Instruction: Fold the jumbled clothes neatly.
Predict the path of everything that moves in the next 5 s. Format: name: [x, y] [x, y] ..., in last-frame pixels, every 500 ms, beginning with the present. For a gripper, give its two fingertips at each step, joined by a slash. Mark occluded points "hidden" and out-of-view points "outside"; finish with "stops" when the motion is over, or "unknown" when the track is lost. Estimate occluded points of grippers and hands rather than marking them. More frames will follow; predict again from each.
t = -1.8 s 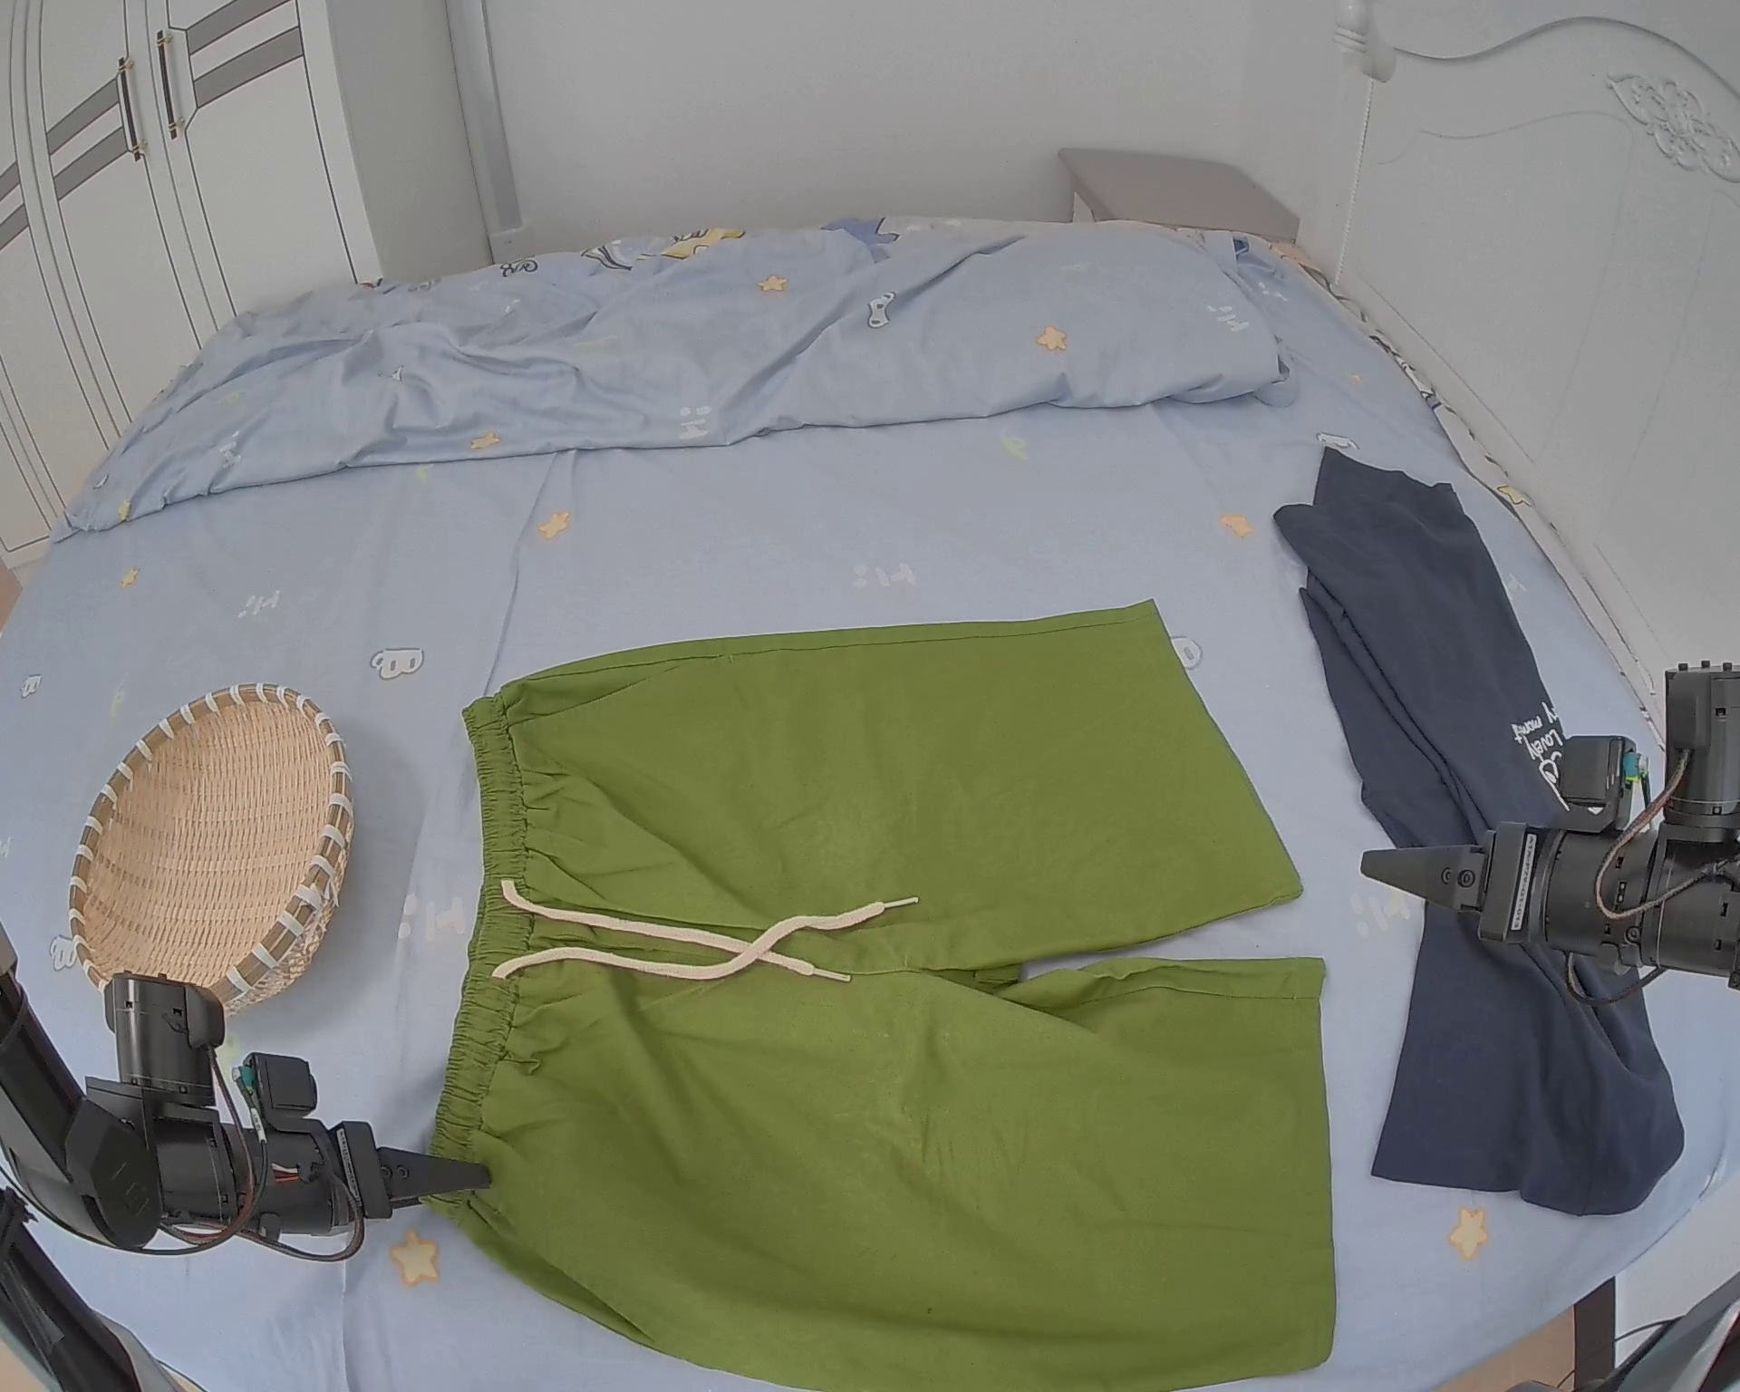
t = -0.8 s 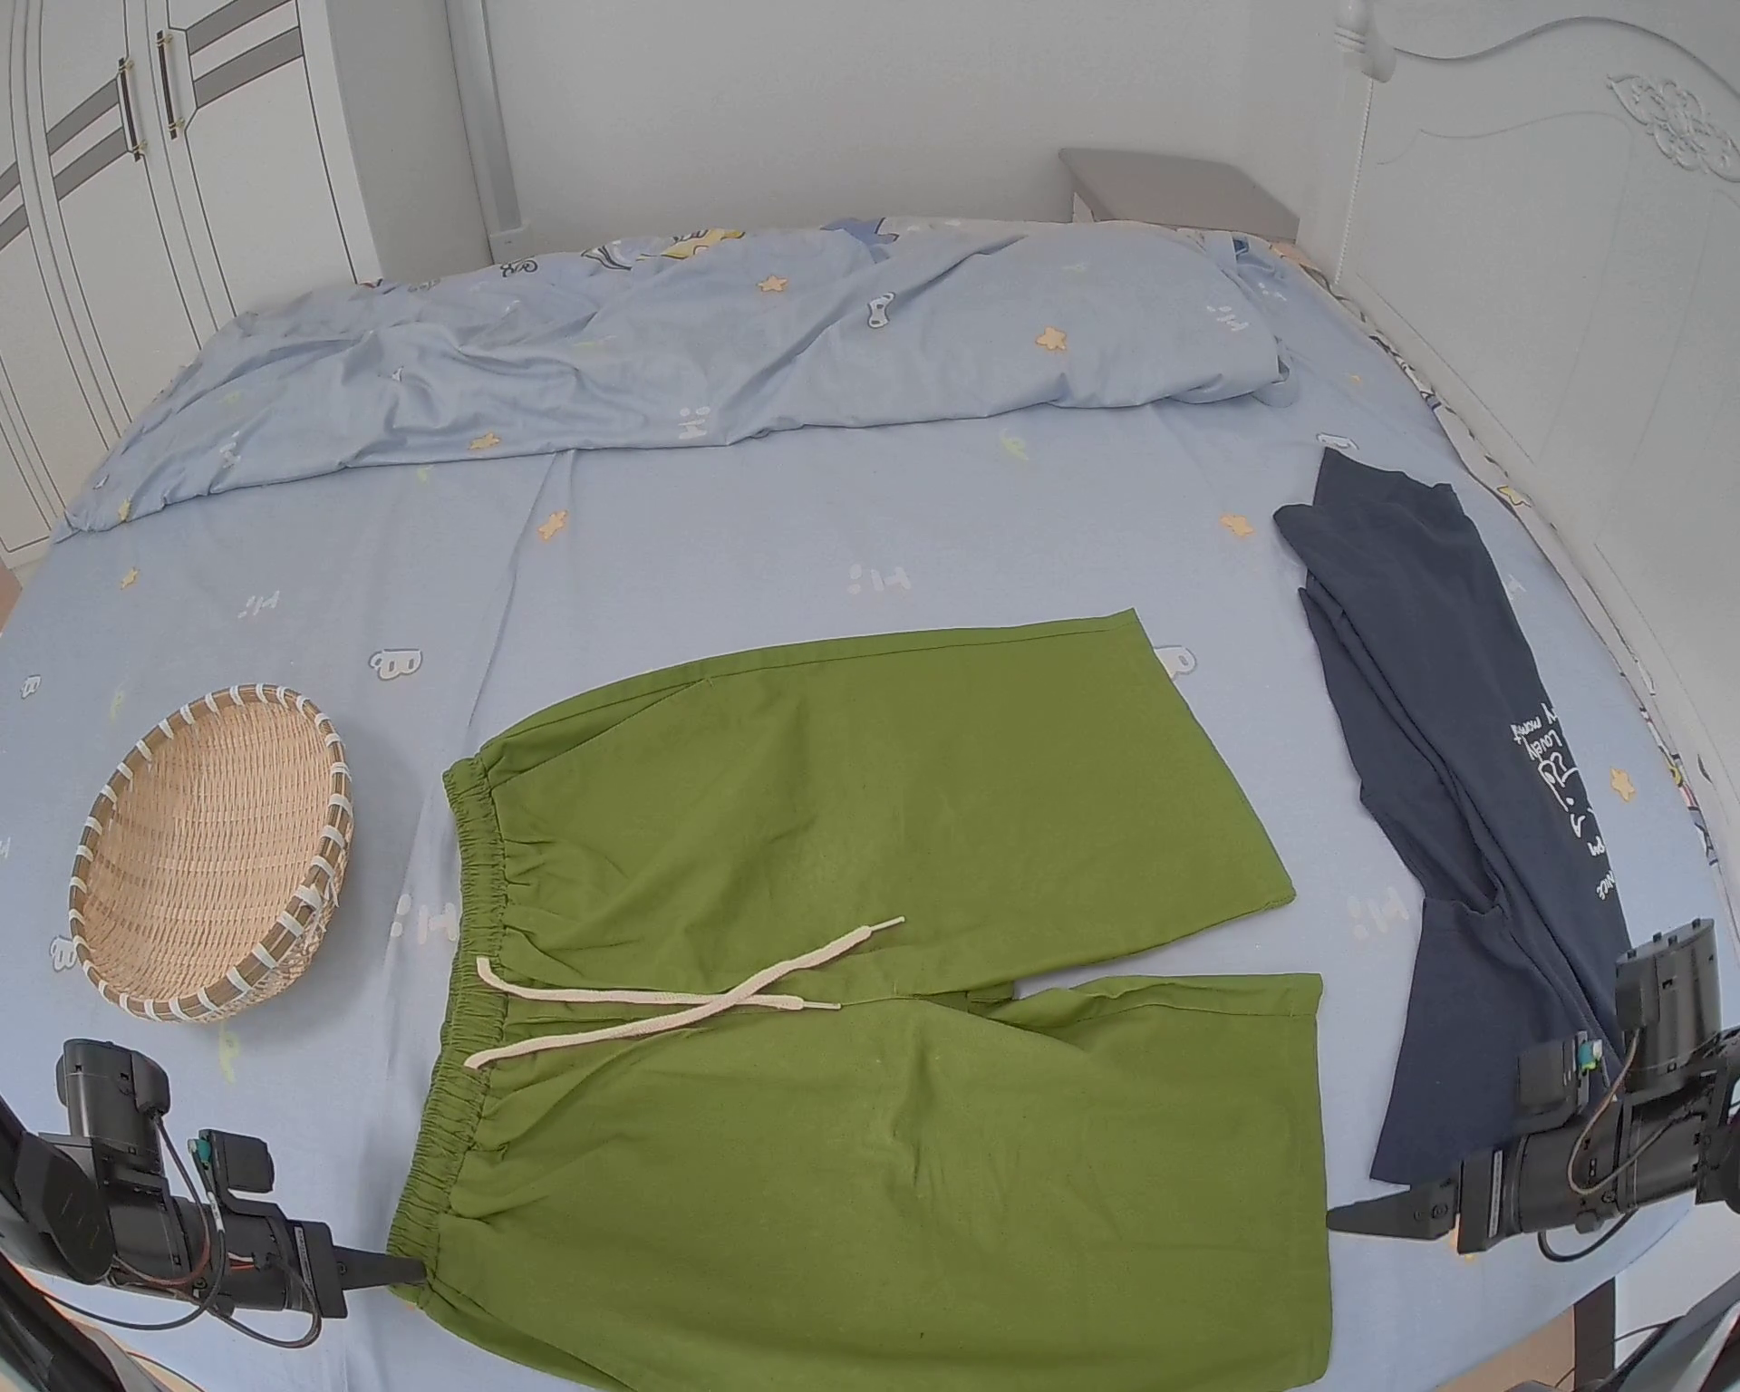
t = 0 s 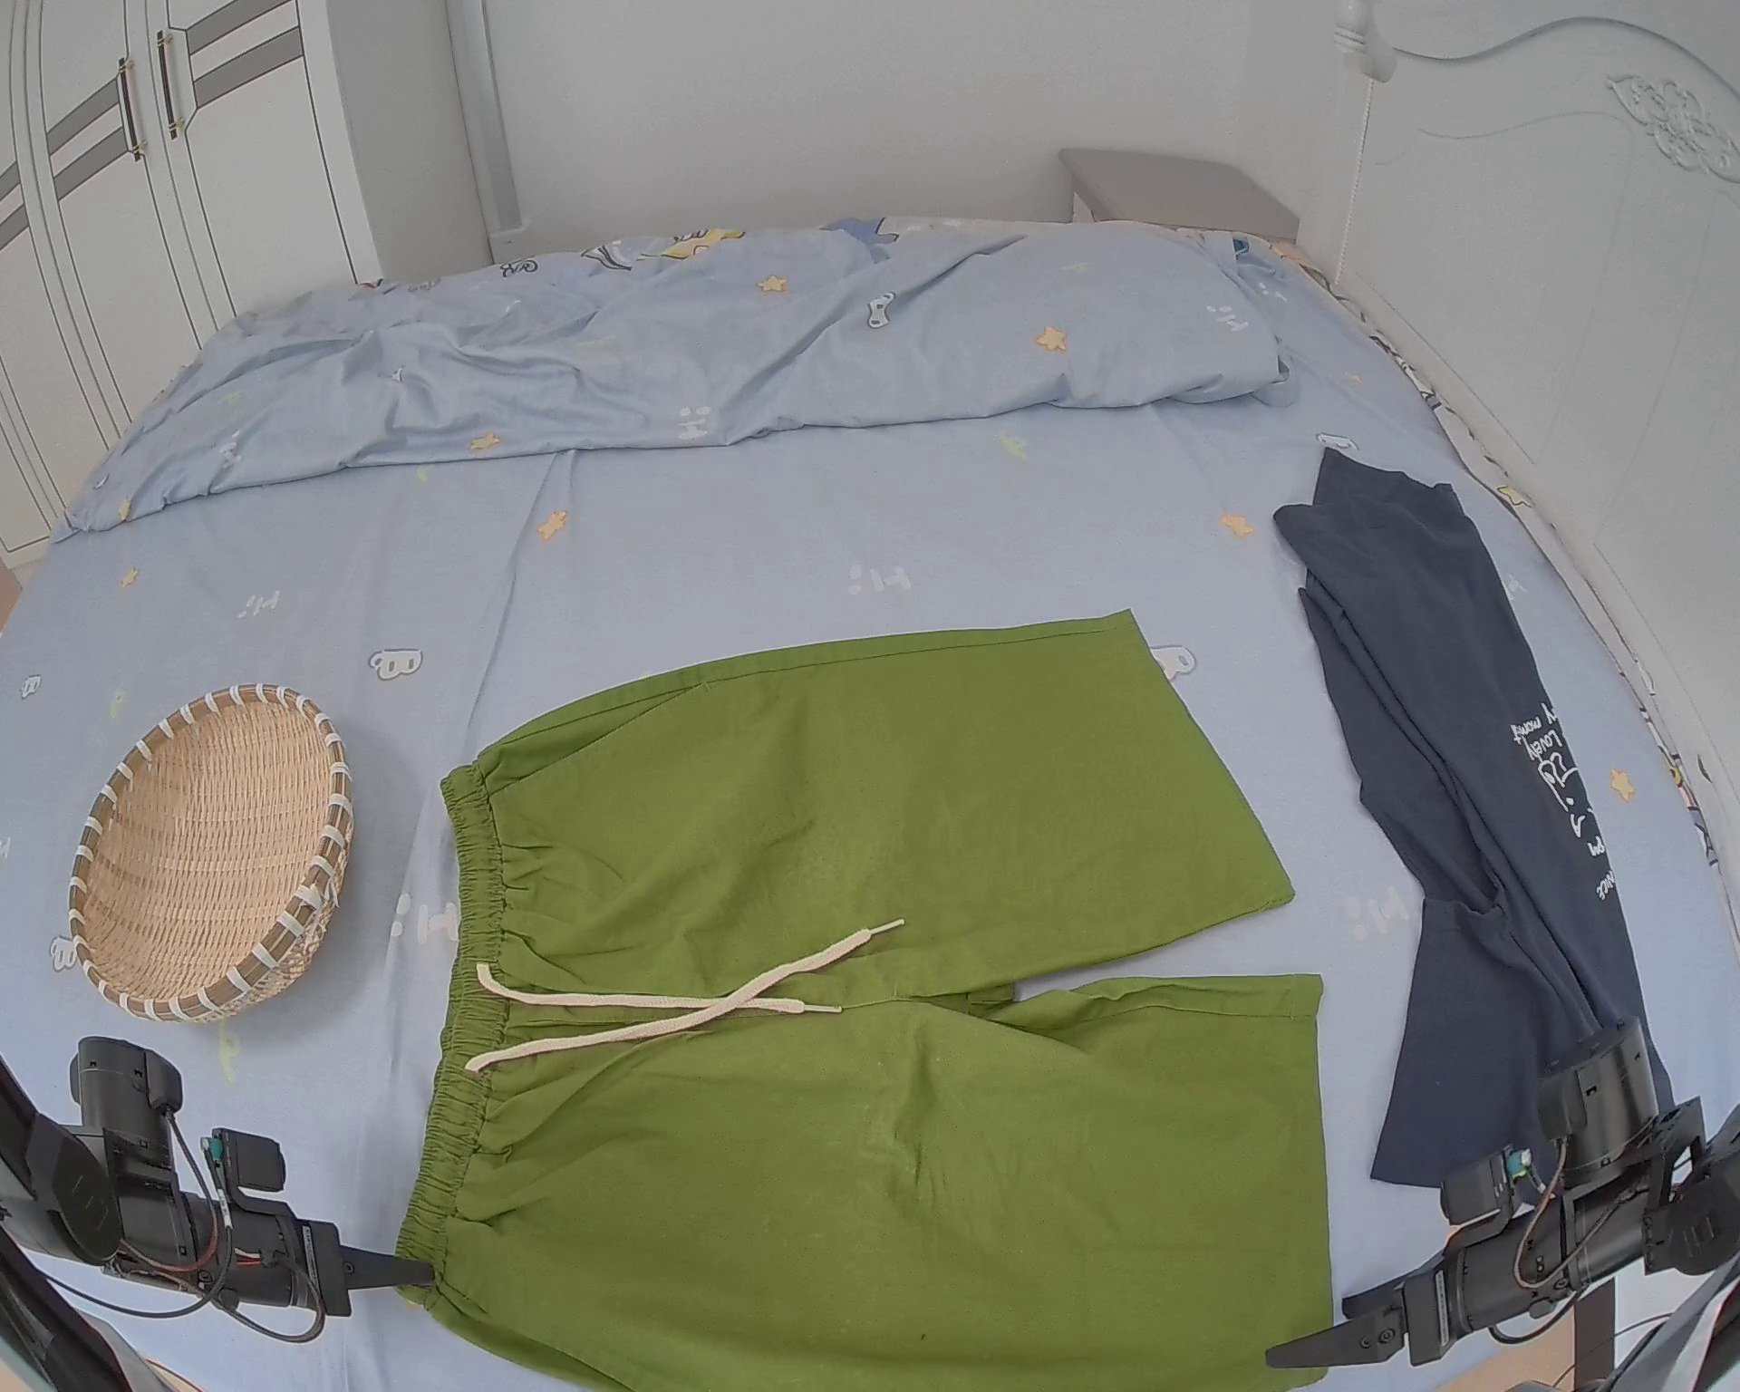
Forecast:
green drawstring shorts: [873, 1022] [873, 1022] [873, 1022] [873, 1022] [878, 1036] [877, 1043] [877, 983] [875, 891] [873, 858] [873, 834] [873, 826]
robot's left gripper: [413, 1260]/[420, 1261] [415, 1261]/[422, 1262] [416, 1263]/[423, 1265] [412, 1258]/[419, 1259] [412, 1293]/[419, 1294] [408, 1313]/[416, 1313] [382, 1141]/[389, 1137] [364, 906]/[370, 899] [372, 809]/[378, 801] [363, 788]/[369, 780] [358, 781]/[365, 773]
robot's right gripper: [1263, 1358]/[1336, 1307] outside/[1298, 1344] outside/[1279, 1359] outside/[1262, 1390] outside [1287, 1369]/[1295, 1364] [1308, 1183]/[1315, 1179] [1321, 842]/[1328, 843] [1257, 671]/[1266, 675] [1210, 596]/[1219, 600] [1195, 569]/[1205, 573]

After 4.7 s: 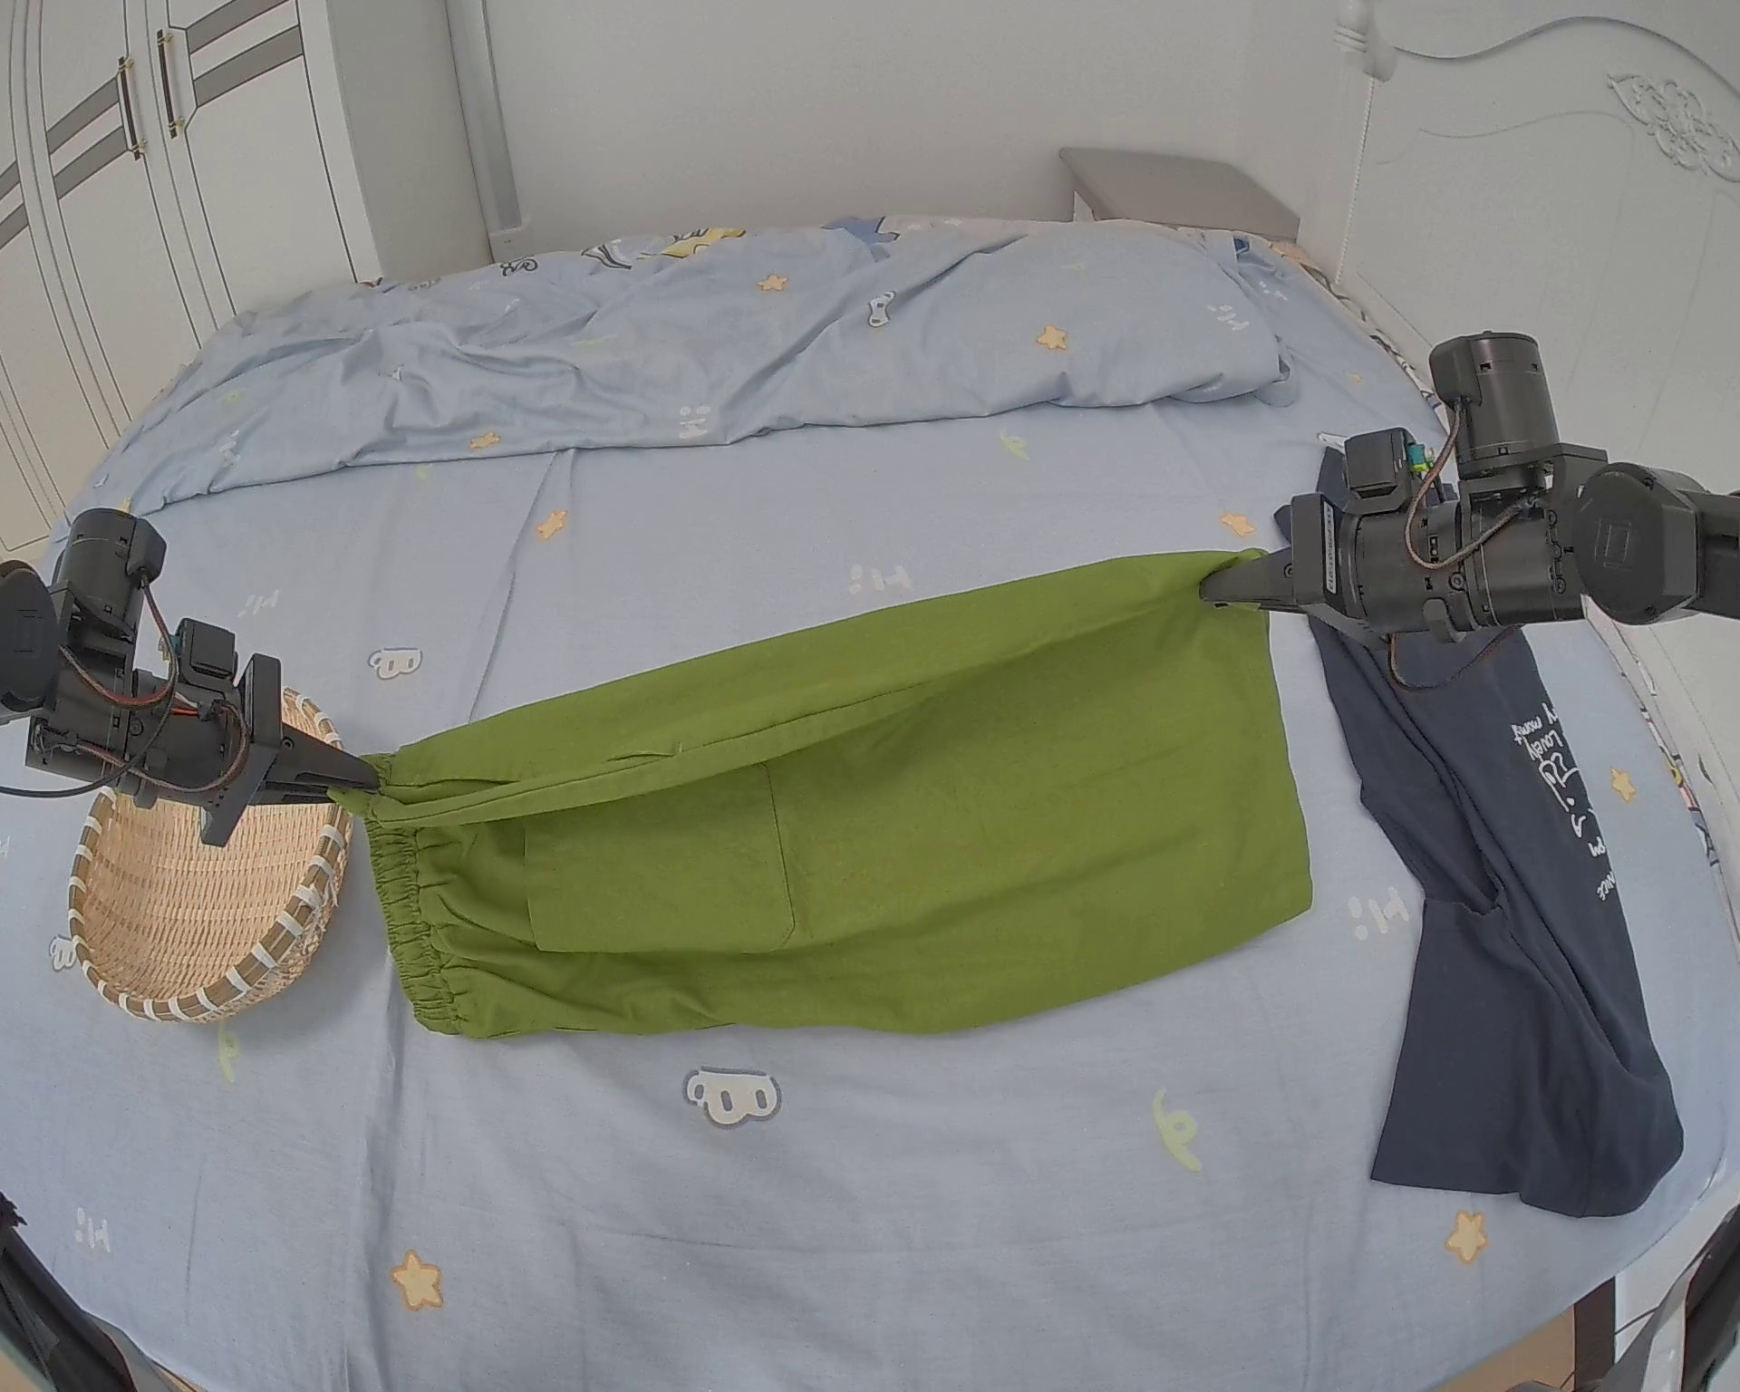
robot's left gripper: [357, 779]/[363, 771] [367, 789]/[373, 781] [386, 801]/[392, 794] [395, 810]/[402, 803] [390, 840]/[457, 767] [408, 889]/[476, 822] [436, 953]/[504, 908] [451, 960]/[519, 918] [443, 958]/[508, 913] [481, 952]/[534, 915] [487, 929]/[495, 921]
robot's right gripper: [1204, 590]/[1214, 594] [1183, 572]/[1192, 576] [1167, 599]/[1176, 603] [1149, 614]/[1159, 617] [1075, 631]/[1161, 654] [1118, 682]/[1204, 709] [1207, 701]/[1288, 732] [1215, 694]/[1295, 726] [1214, 698]/[1294, 729] [1214, 700]/[1295, 731] [1228, 695]/[1308, 727]

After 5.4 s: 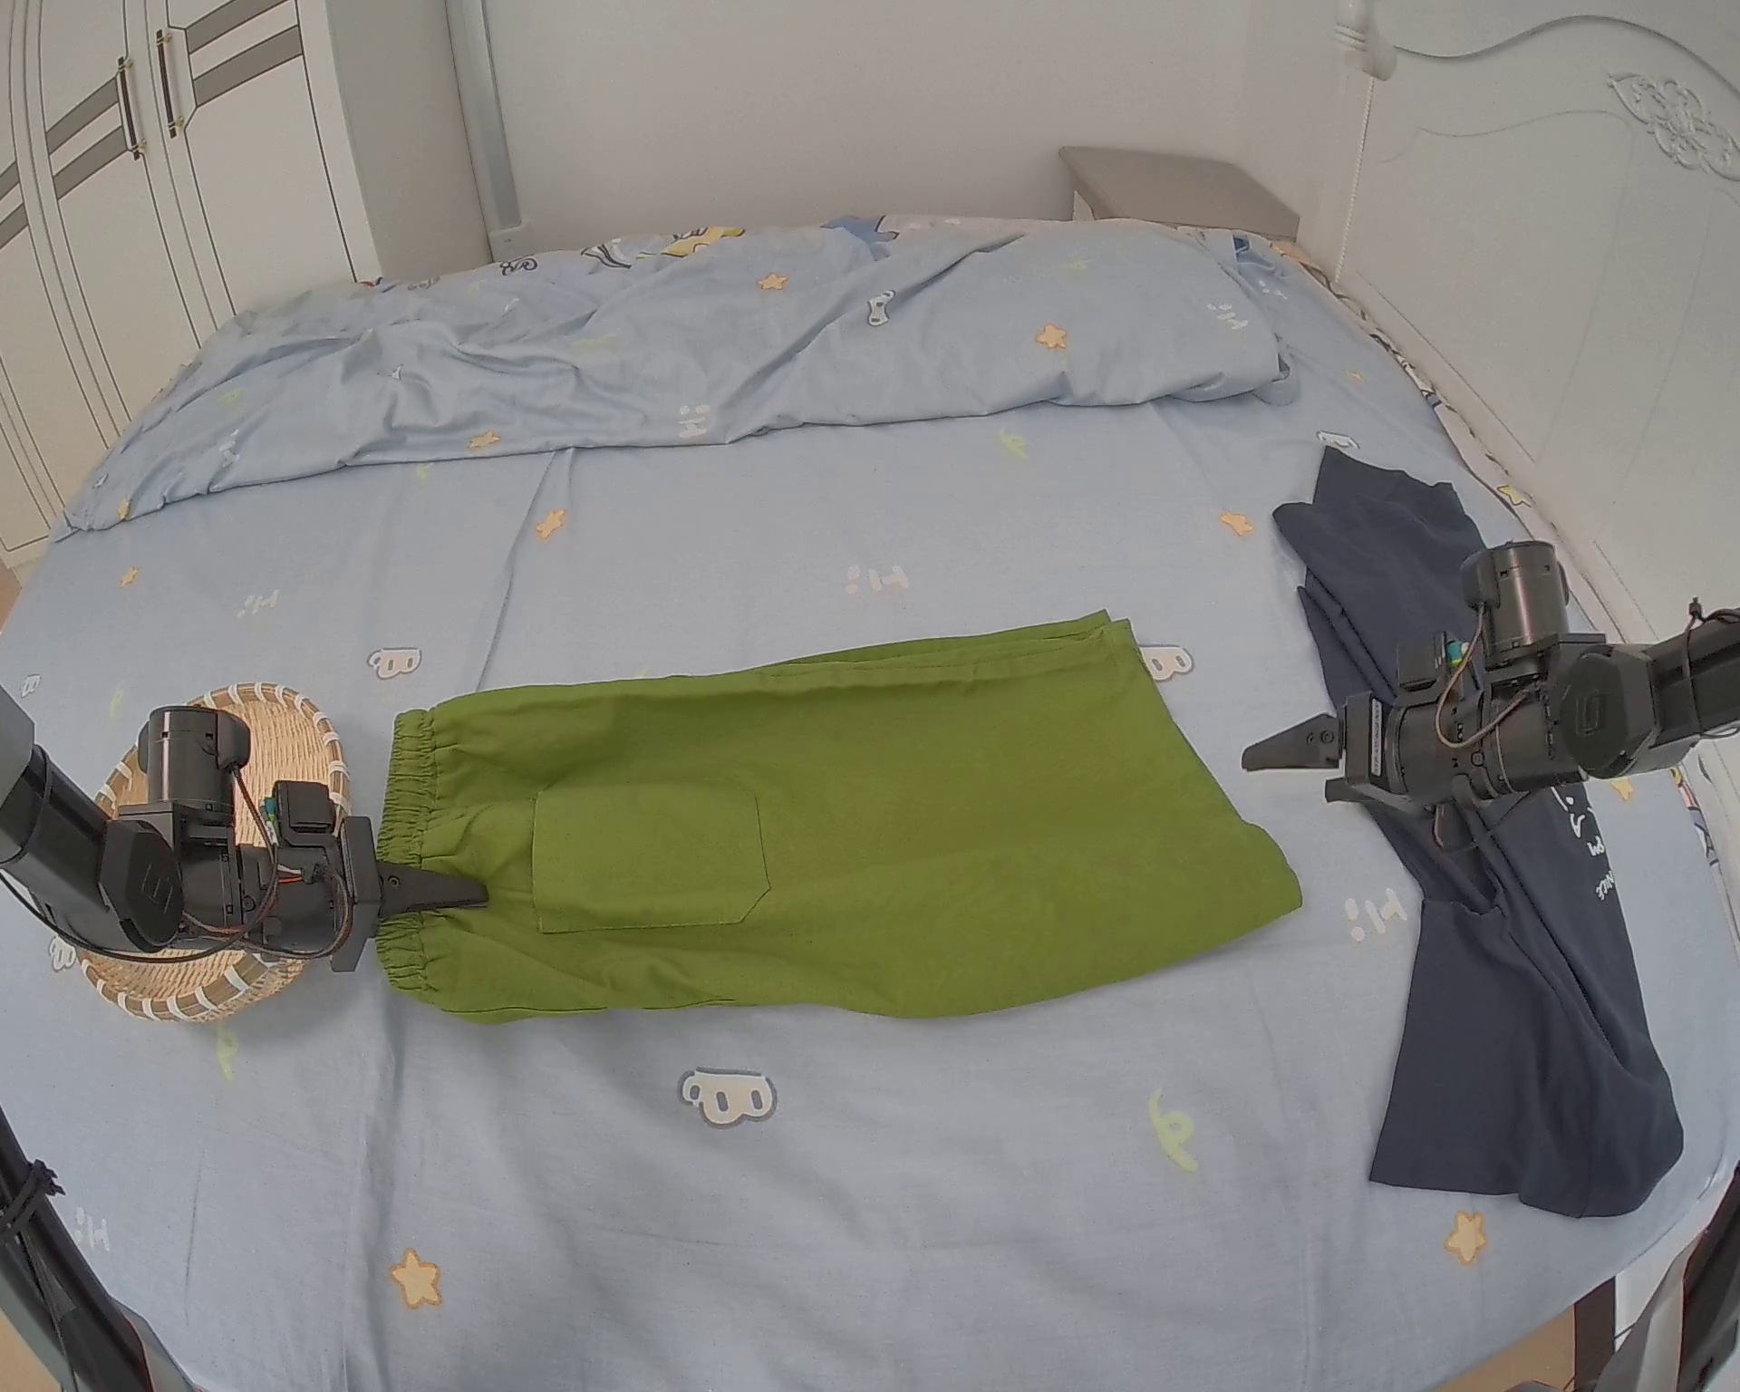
green drawstring shorts: [837, 832] [833, 833] [829, 835] [827, 835] [826, 835] [837, 862] [841, 1052] [843, 1158] [825, 1179] [764, 1180] [702, 1163]
robot's left gripper: [466, 893]/[472, 884] [462, 888]/[467, 879] [461, 888]/[467, 879] [460, 886]/[465, 877] [454, 882]/[460, 872] [454, 914]/[459, 903] [415, 1061]/[422, 1054] [400, 1200]/[406, 1195] [399, 1202]/[407, 1198] [326, 1179]/[337, 1177] [249, 1098]/[263, 1099]
robot's right gripper: [1238, 763]/[1317, 790] [1182, 840]/[1253, 863] [1141, 886]/[1209, 912] [1167, 891]/[1210, 911] [1212, 877]/[1218, 880] [1241, 874]/[1247, 877] [1298, 1118]/[1304, 1118] [1319, 1261]/[1324, 1258] [1289, 1276]/[1331, 1254] [1352, 1012]/[1404, 1009] [1408, 886]/[1452, 895]

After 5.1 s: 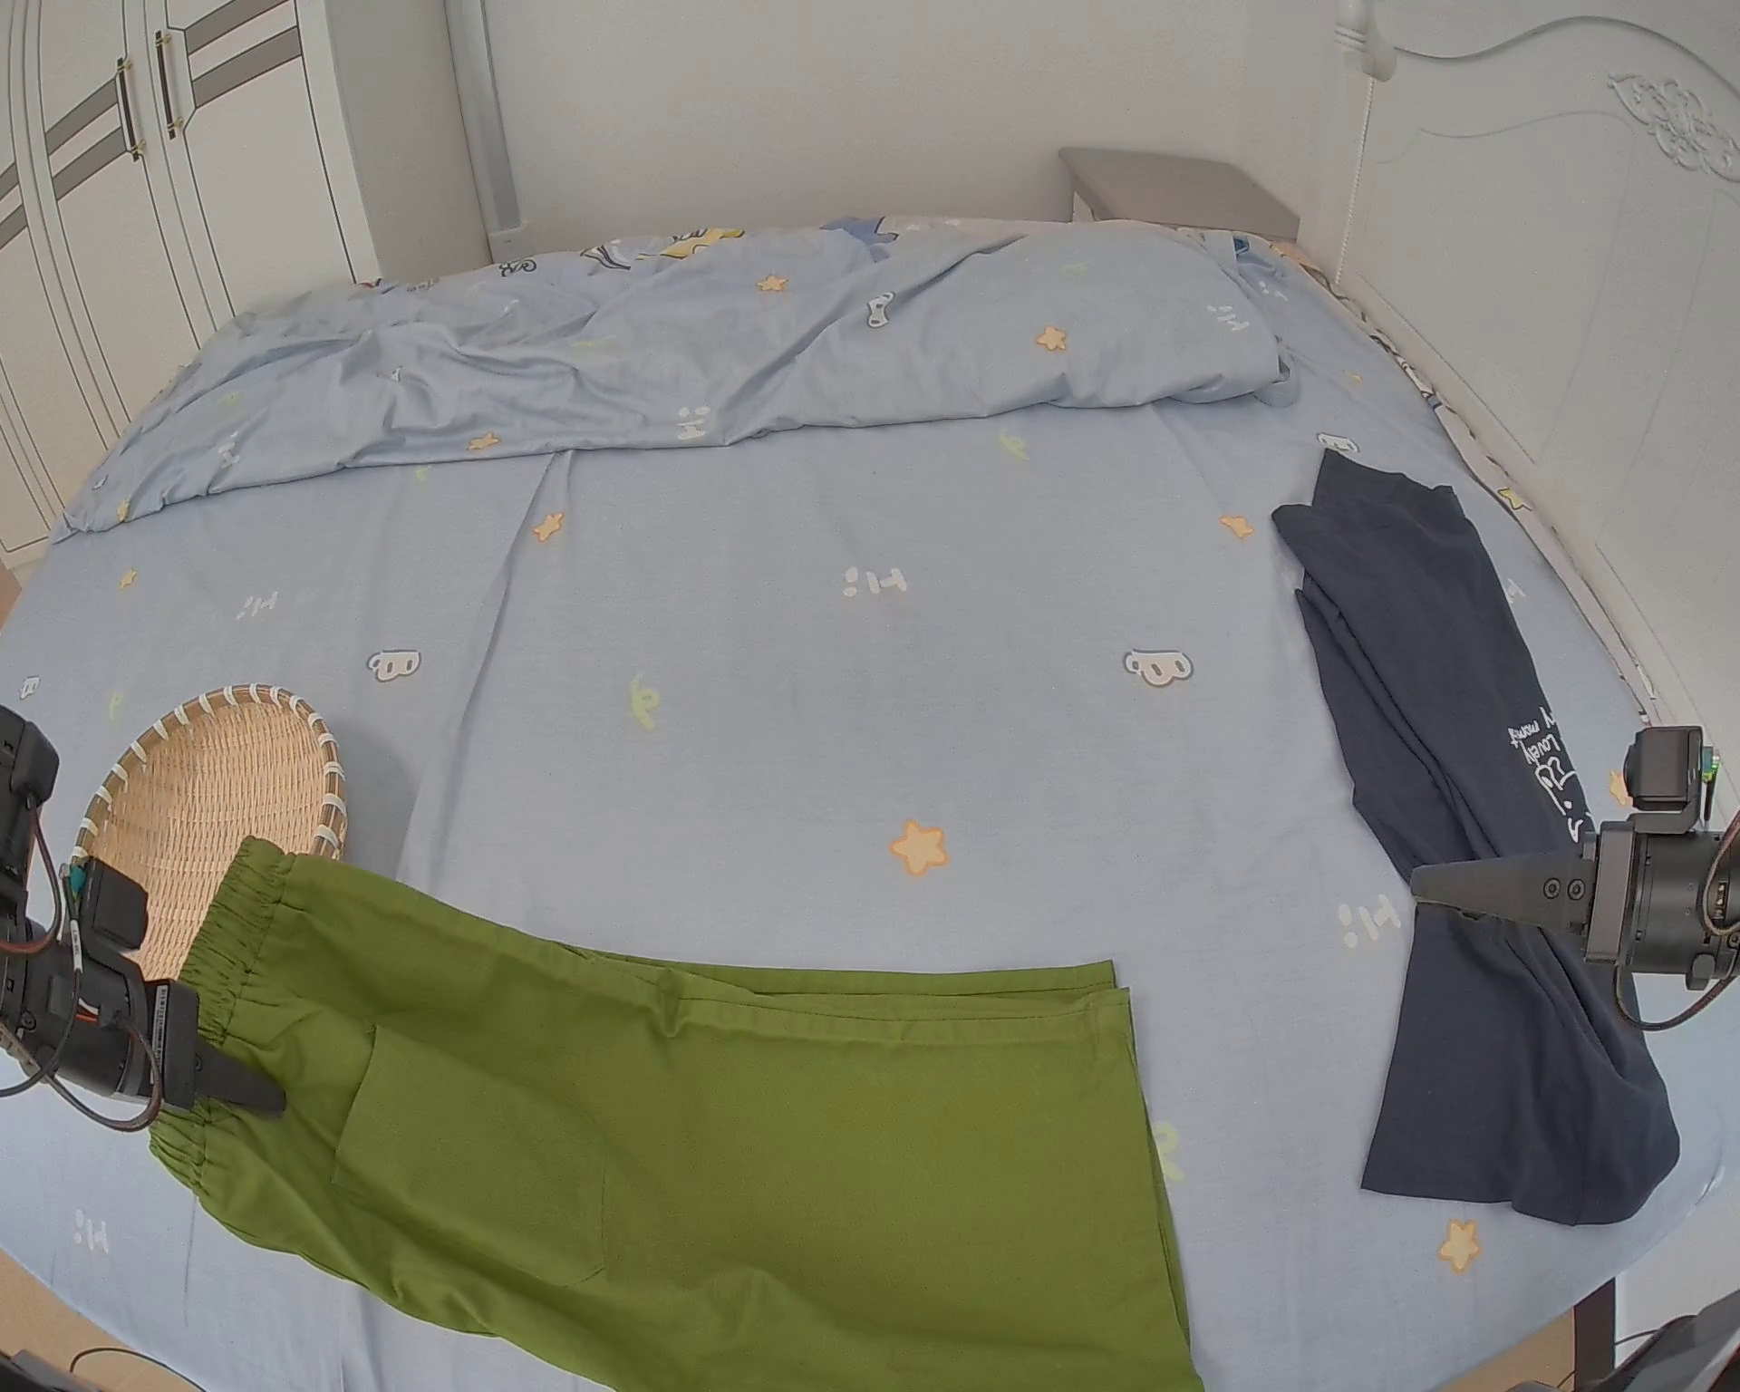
green drawstring shorts: [691, 1158] [729, 1147] [793, 1152] [858, 1156] [896, 1167] [917, 1181] [924, 1185] stops
robot's left gripper: [259, 1083]/[273, 1084] [351, 1059]/[369, 1065] [571, 1050]/[597, 1063] [775, 1173]/[804, 1195] [871, 1197]/[897, 1219] [951, 1151]/[1136, 1303] [999, 1134]/[1186, 1250] [643, 1110]/[761, 1114] [654, 1174]/[753, 1154] [785, 1206]/[879, 1192] [783, 1237]/[879, 1222]
robot's right gripper: [1409, 884]/[1453, 893] [1408, 883]/[1455, 893] [1399, 892]/[1448, 902] [1381, 907]/[1440, 917] [1379, 910]/[1438, 920] [1376, 915]/[1436, 925] [1375, 917]/[1435, 926] [1380, 916]/[1436, 921] [1387, 928]/[1440, 925] stops

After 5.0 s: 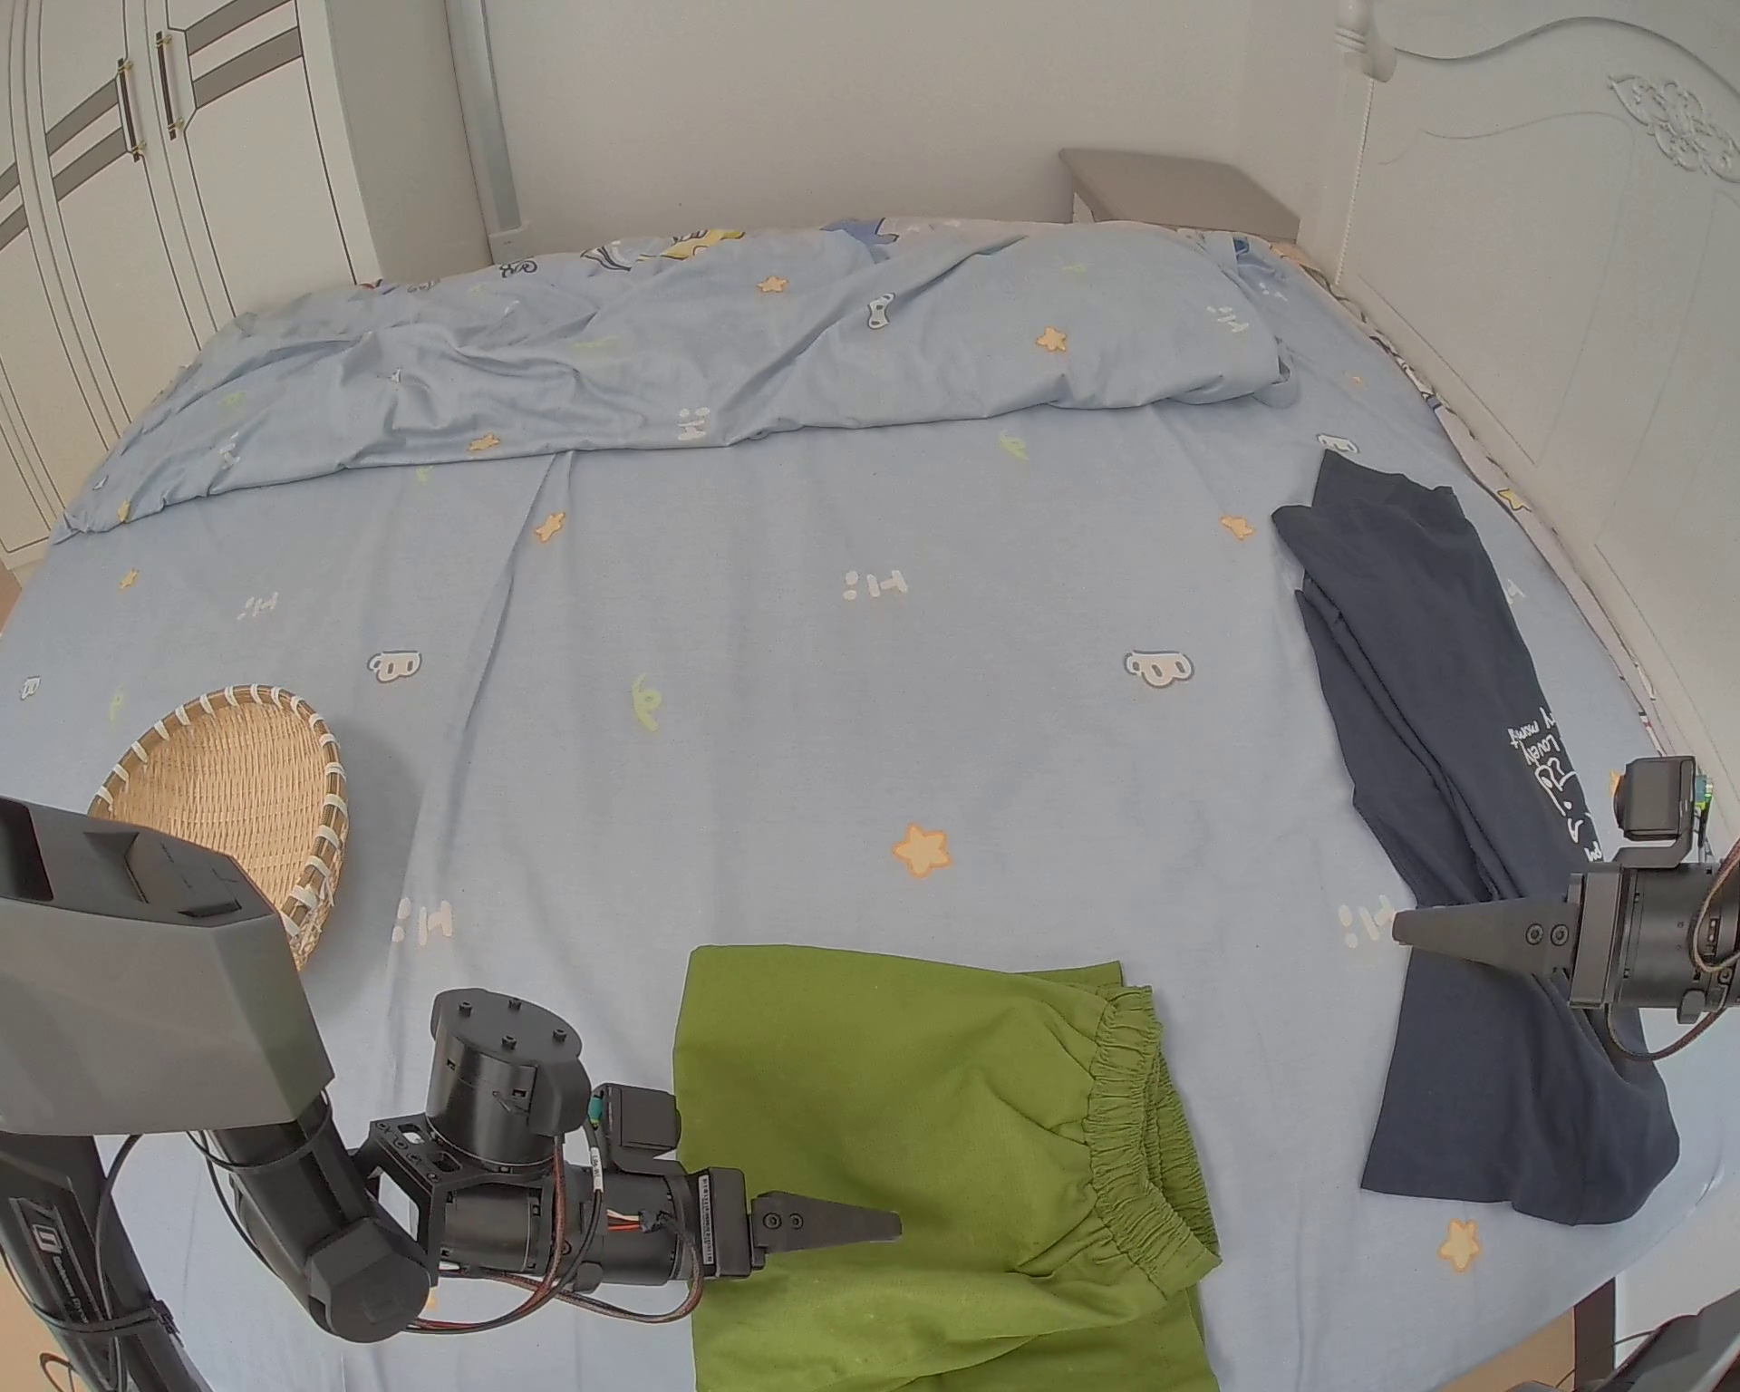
green drawstring shorts: [932, 1191] [898, 1171] [851, 1138] [755, 1051] [658, 965] [626, 946] [641, 964] [600, 905] [476, 792] [447, 835] [446, 866]
round wicker basket: [212, 854] [212, 854] [215, 855] [230, 859] [244, 863] [309, 876] [379, 890] [399, 894] [397, 892] [377, 914] [364, 934]
robot's left gripper: [783, 1237]/[879, 1222] [815, 1217]/[824, 1215] [750, 1132]/[761, 1128] [588, 881]/[598, 875] [554, 853]/[565, 847] [571, 881]/[582, 876] [621, 929]/[632, 926] [563, 765]/[574, 763] [384, 613]/[391, 608] [343, 847]/[351, 841] [364, 924]/[372, 919]
robot's right gripper: [1391, 927]/[1443, 923] [1391, 925]/[1443, 921] [1408, 827]/[1455, 841] [1400, 757]/[1445, 783] [1393, 755]/[1439, 782] [1393, 755]/[1439, 782] [1390, 755]/[1436, 784] [1380, 762]/[1431, 788] [1372, 767]/[1425, 792] [1377, 762]/[1428, 788] [1367, 777]/[1419, 798]

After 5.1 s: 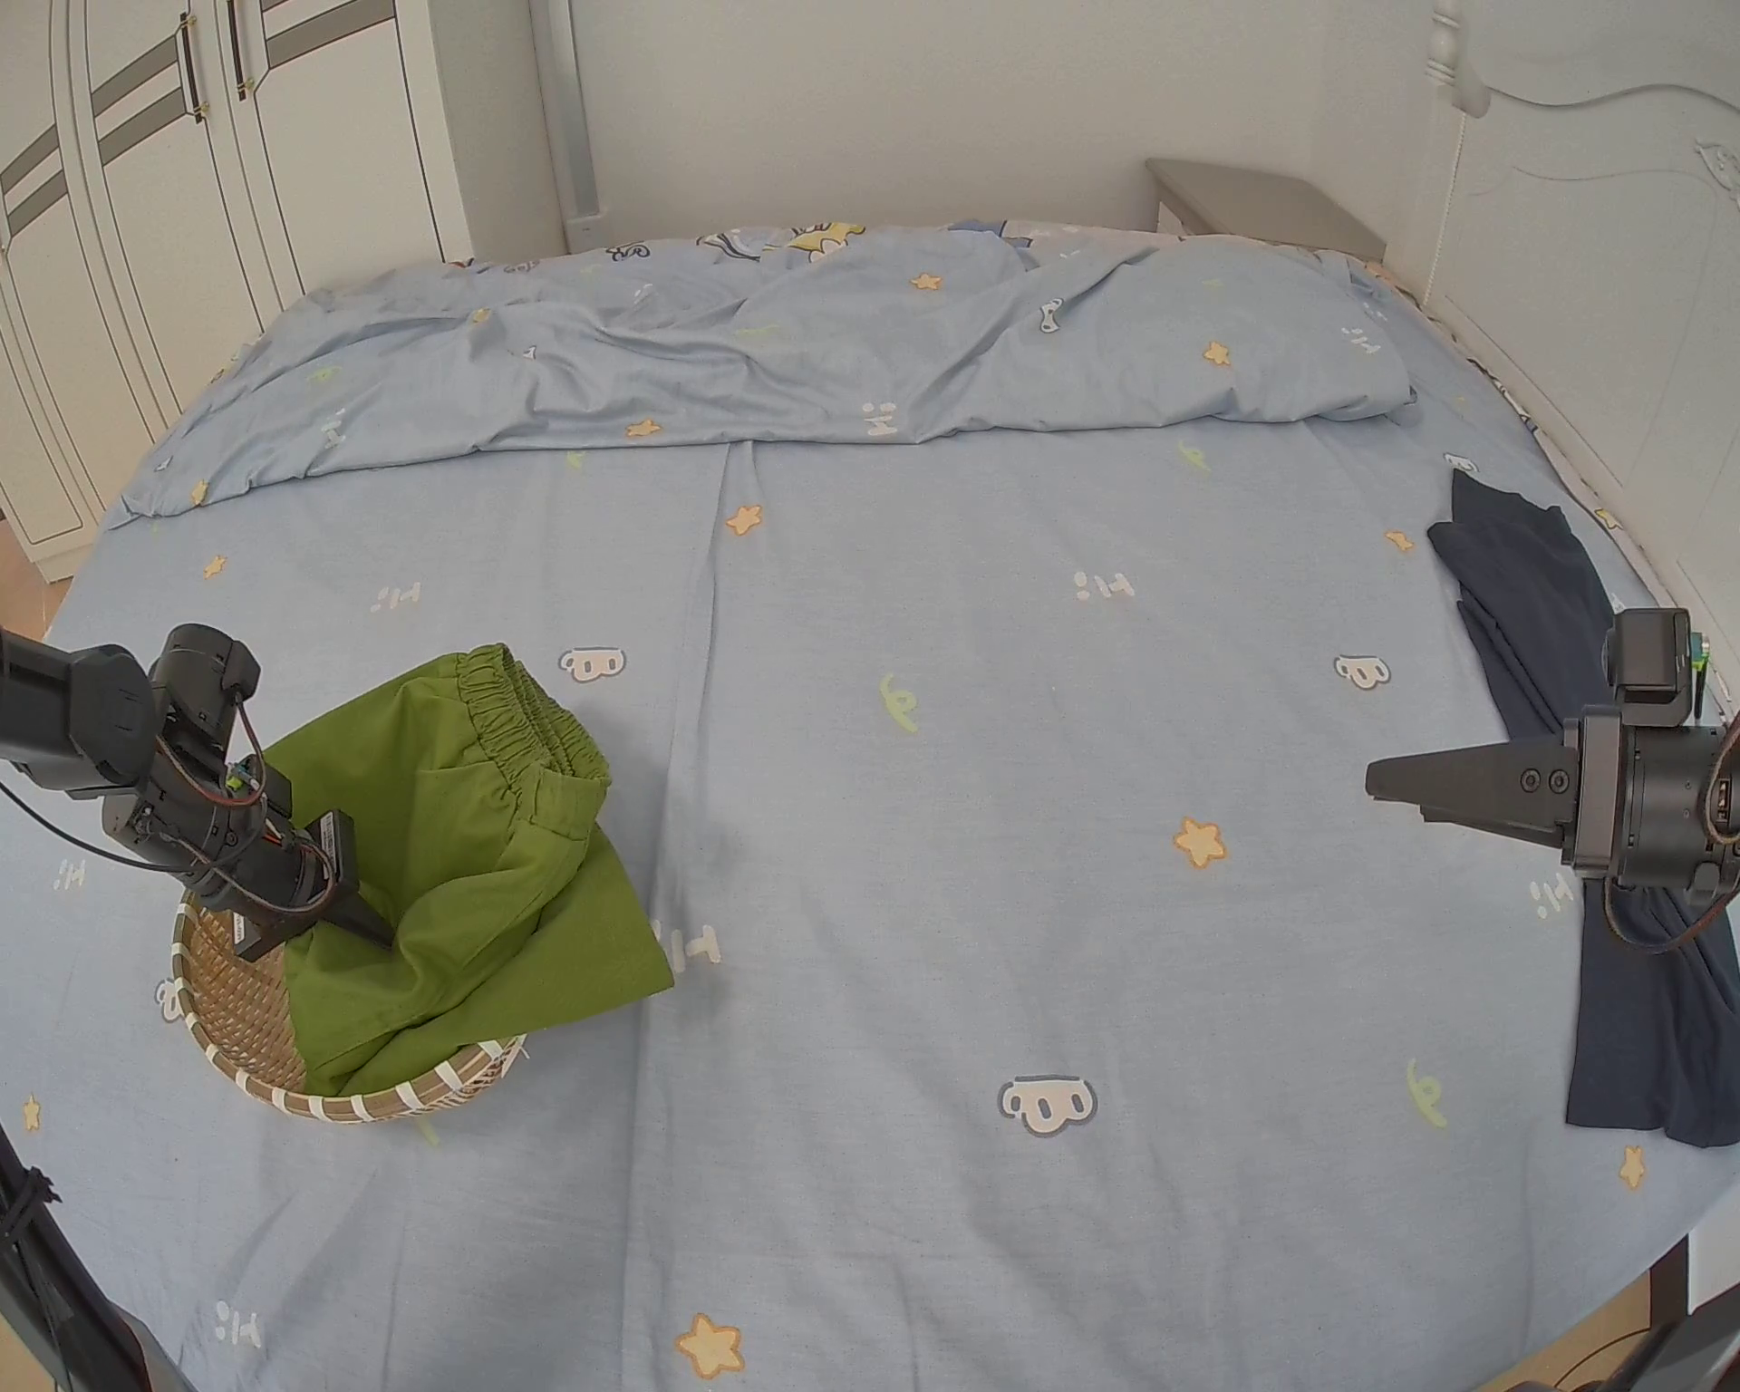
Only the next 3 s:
robot's left gripper: [372, 933]/[381, 927] [333, 962]/[431, 906] [227, 898]/[345, 856] [124, 854]/[264, 823] outside/[71, 1021] [84, 1170]/[192, 1214] [86, 1168]/[210, 1242]
robot's right gripper: [1365, 779]/[1417, 800] [1365, 781]/[1416, 801] [1369, 779]/[1421, 798] [1525, 940]/[1555, 881] [1570, 1228]/[1613, 1104] [1579, 1296]/[1645, 1176] [1592, 1260]/[1669, 1168]

